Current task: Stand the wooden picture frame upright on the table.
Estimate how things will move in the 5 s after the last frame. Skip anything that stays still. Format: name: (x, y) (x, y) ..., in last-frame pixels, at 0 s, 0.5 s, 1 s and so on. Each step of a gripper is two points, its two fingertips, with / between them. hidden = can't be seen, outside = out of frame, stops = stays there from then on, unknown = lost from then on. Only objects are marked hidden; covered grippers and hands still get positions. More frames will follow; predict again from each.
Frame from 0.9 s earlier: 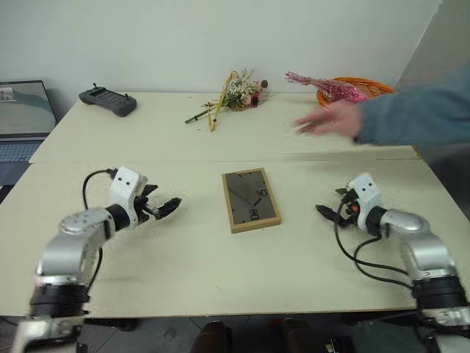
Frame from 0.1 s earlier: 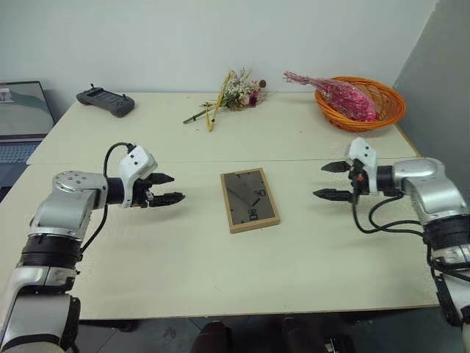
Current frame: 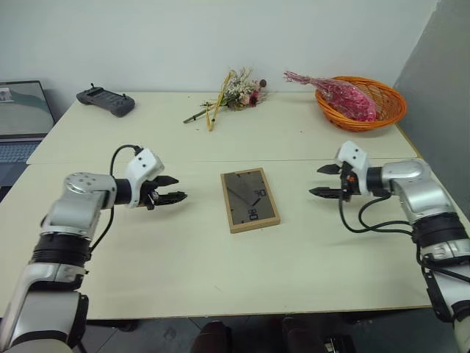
wooden picture frame: (250, 200) (245, 209) (240, 217) (237, 225) (236, 225) (228, 227) (229, 227) (239, 216) (244, 196) (244, 198) (248, 201)
left gripper: (179, 181)/(187, 196) (193, 197)/(198, 206) (207, 212)/(208, 216) (212, 226)/(213, 227) (217, 236)/(219, 233) (225, 240)/(228, 235) (223, 244)/(227, 240) (226, 235)/(229, 229) (229, 217)/(233, 212) stops
right gripper: (316, 171)/(308, 190) (291, 187)/(287, 199) (266, 203)/(266, 207) (260, 213)/(260, 216) (259, 214)/(259, 216) (250, 215)/(250, 217) (252, 215)/(252, 218) (261, 186)/(261, 188) (245, 173)/(240, 185) (264, 171)/(261, 187) (280, 168)/(278, 189)

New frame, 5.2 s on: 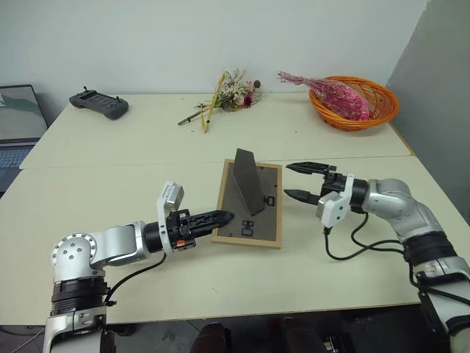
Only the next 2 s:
wooden picture frame: (250, 203) (257, 203) (258, 192) (246, 151) (239, 168)
left gripper: (231, 220)/(235, 215) (236, 219)/(239, 214) (227, 211)/(235, 208) (191, 181)/(215, 192) (189, 187)/(217, 204)
right gripper: (286, 166)/(283, 190) (274, 170)/(274, 188) (266, 174)/(265, 183) (252, 166)/(247, 173) (243, 185)/(237, 190)

